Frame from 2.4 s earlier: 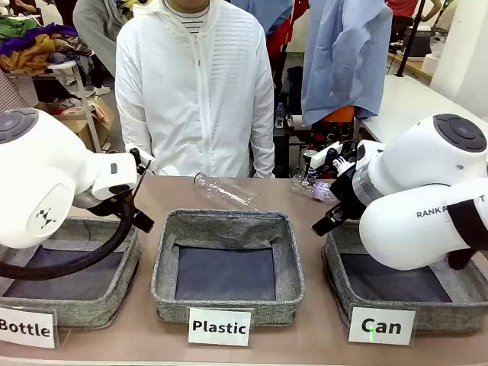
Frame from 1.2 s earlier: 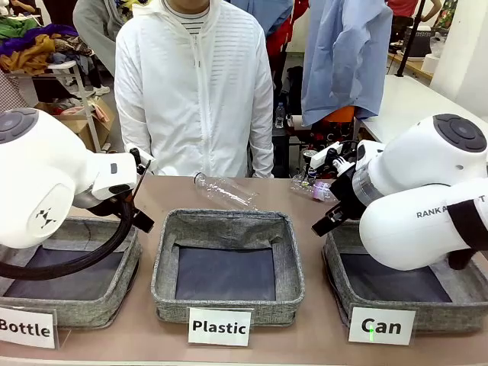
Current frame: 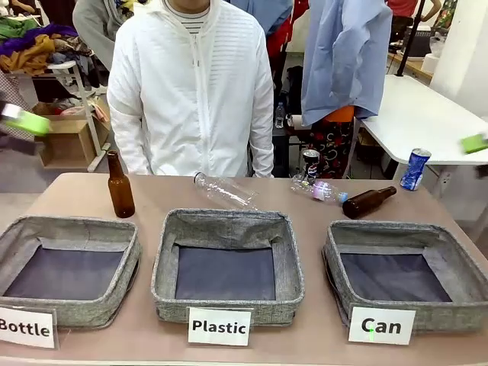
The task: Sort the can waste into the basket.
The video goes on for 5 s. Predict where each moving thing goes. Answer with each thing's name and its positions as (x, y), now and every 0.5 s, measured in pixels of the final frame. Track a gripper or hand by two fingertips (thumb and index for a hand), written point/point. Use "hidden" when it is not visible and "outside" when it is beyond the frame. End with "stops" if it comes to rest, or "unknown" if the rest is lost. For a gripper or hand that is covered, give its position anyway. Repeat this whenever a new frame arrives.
small clear plastic bottle with blue cap: (318, 190) (318, 190) (318, 190) (318, 190) (318, 190) (318, 190) (316, 171) (280, 157) (220, 236) (213, 273) (210, 288)
right gripper: (462, 146)/(476, 171) outside outside outside outside outside outside outside (374, 177)/(384, 164) (369, 173)/(379, 163) (354, 164)/(363, 157)
hand on the left: outside (188, 135)/(185, 141) (224, 126)/(222, 135) (260, 142)/(261, 153) (293, 164)/(297, 177) (326, 187)/(334, 201) (326, 167)/(334, 181) (290, 140)/(302, 153) (232, 220)/(244, 239) (221, 229)/(234, 248) (207, 162)/(215, 173)

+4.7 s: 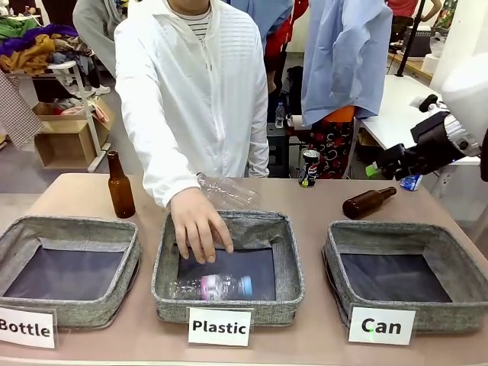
small clear plastic bottle with blue cap: (210, 287) (210, 288) (214, 275) (217, 262) (218, 256) stops
dented black can: (309, 169) (309, 169) (309, 169) (309, 169) (308, 168) (306, 167) (312, 166) (347, 167) (368, 189) (380, 227) (391, 264)
right gripper: (367, 172)/(377, 163) (345, 159)/(354, 153) (330, 166)/(338, 158) (316, 174)/(323, 163) (307, 174)/(313, 164) (301, 168)/(307, 160) (304, 164)/(309, 158) (337, 164)/(343, 156) (369, 181)/(371, 171) (402, 210)/(395, 196) (434, 238)/(419, 221)
hand on the left: (217, 233)/(230, 251) (200, 114)/(205, 120) outside outside outside outside outside (204, 152)/(206, 160) (209, 157)/(211, 167) (218, 166)/(220, 178) (227, 174)/(229, 188)

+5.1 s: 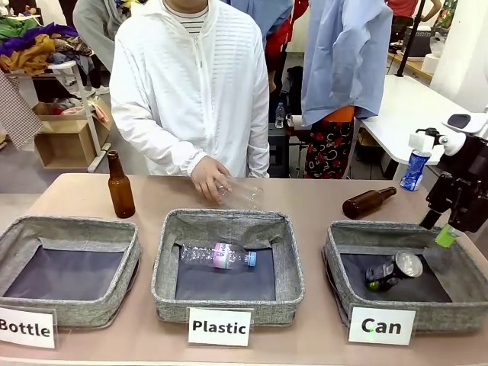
large clear plastic bottle: (230, 192) (238, 166) (232, 207) (220, 254) (220, 284) stops
dented black can: (393, 271) (375, 281) stops
right gripper: (441, 244)/(424, 226) (436, 230)/(418, 215) (428, 181)/(412, 189) (475, 144)/(443, 172) (467, 152)/(445, 180) (469, 147)/(445, 176) outside outside outside outside (477, 181)/(485, 159)
hand on the left: (229, 176)/(230, 191) (232, 150)/(241, 160) (228, 184)/(240, 196) (218, 220)/(231, 235) (224, 196)/(236, 206) (212, 144)/(216, 148) outside outside outside outside outside
hand on the right: outside outside outside outside outside outside outside outside outside (274, 178)/(284, 178) (296, 163)/(305, 164)

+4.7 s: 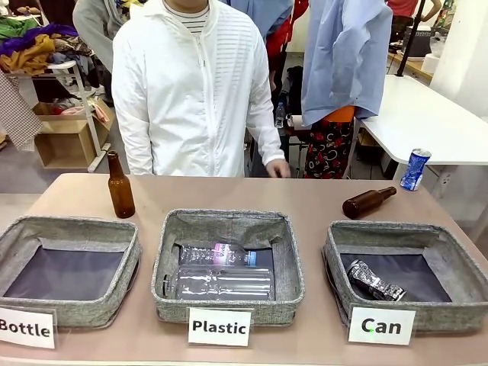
brown glass bottle: (368, 202) (368, 202) (368, 202) (368, 202) (368, 202) (332, 186) (268, 170) (213, 154) (201, 144) (173, 127) (95, 158)
right gripper: outside (477, 181)/(485, 159) outside outside outside outside outside (471, 176)/(482, 163) (446, 178)/(457, 164) (425, 178)/(438, 165) (416, 179)/(427, 167)
hand on the left: outside outside outside outside outside outside (189, 146)/(192, 158) (202, 135)/(196, 161) (190, 130)/(191, 155) (162, 115)/(165, 139) (92, 142)/(82, 170)
hand on the right: (274, 178)/(284, 178) (311, 153)/(318, 155) (344, 172)/(352, 173) (339, 194)/(376, 202) (352, 196)/(374, 209) (319, 178)/(338, 191) (257, 163)/(265, 174) (208, 152)/(218, 159) (206, 134)/(214, 140) (215, 142)/(222, 145) (235, 176)/(241, 180)

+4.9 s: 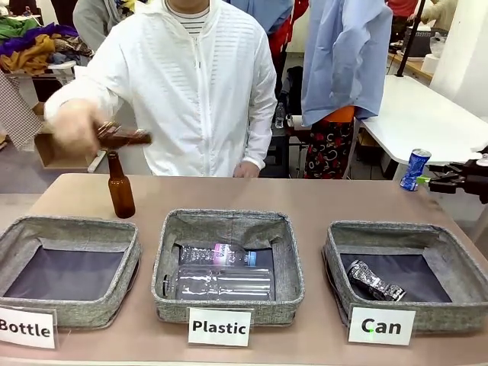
dented blue can: (415, 169) (415, 169) (410, 170) (413, 163) (464, 146) (484, 167) (472, 207) (439, 246) (405, 279) stops
brown glass bottle: (108, 136) (47, 249) (37, 281) (27, 285) (29, 284) stops
left gripper: outside outside outside outside outside (48, 159)/(47, 196) (32, 150)/(35, 190) (22, 145)/(27, 186) stops
right gripper: (417, 180)/(428, 167) (410, 176)/(424, 166) (404, 168)/(417, 162) (408, 159)/(419, 156) outside (485, 185)/(486, 175) (472, 207)/(472, 187) (468, 222)/(455, 197) (468, 212)/(441, 194) (441, 164)/(425, 170) (427, 146)/(417, 167)
hand on the left: (103, 120)/(98, 149) (50, 231)/(21, 257) (47, 255)/(11, 273) (46, 185)/(30, 194) (126, 156)/(124, 165) outside outside outside (161, 167)/(156, 174) (147, 151)/(136, 159) (140, 180)/(106, 188)

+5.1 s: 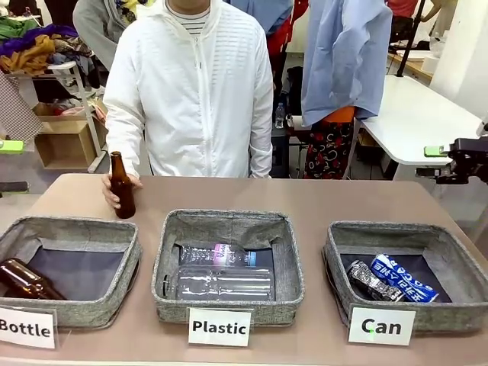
brown glass bottle: (30, 283) (30, 283) (30, 283) (30, 283) (30, 283) (29, 284) (24, 287) stops
brown glass bottle: (121, 187) (120, 187) (101, 159) (85, 213) (80, 241) (75, 268) (62, 277) stops
left gripper: (23, 146)/(27, 187) (23, 146)/(27, 187) (23, 146)/(27, 187) outside outside outside outside outside (87, 157)/(78, 191) (91, 158)/(82, 192) (95, 159)/(85, 193)
right gripper: (425, 152)/(416, 172) (429, 143)/(420, 163) stops
hand on the left: (142, 186)/(111, 187) (133, 191)/(111, 188) (116, 166)/(99, 157) (96, 207)/(79, 222) (89, 232)/(69, 253) (93, 235)/(71, 252) (103, 211)/(85, 225) (150, 152)/(151, 159) outside outside outside

